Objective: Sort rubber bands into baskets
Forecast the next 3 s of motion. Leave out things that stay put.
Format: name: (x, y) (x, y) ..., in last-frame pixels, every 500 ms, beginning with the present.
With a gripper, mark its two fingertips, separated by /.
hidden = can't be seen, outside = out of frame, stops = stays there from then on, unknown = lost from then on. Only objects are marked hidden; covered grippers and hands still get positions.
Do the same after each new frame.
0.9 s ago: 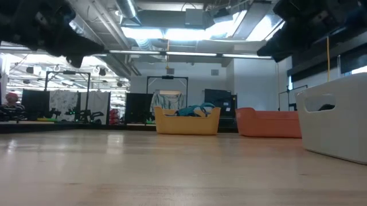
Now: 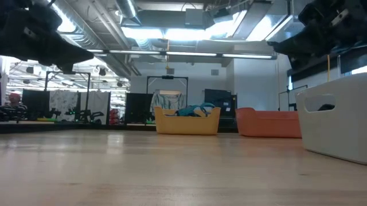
robot's left gripper: (93, 56)/(93, 56) (90, 46)/(90, 46) (89, 46)/(89, 46) (82, 43)/(81, 43) stops
robot's right gripper: (273, 48)/(273, 48) (287, 49)/(287, 49) (291, 58)/(291, 58) (299, 59)/(298, 59) stops

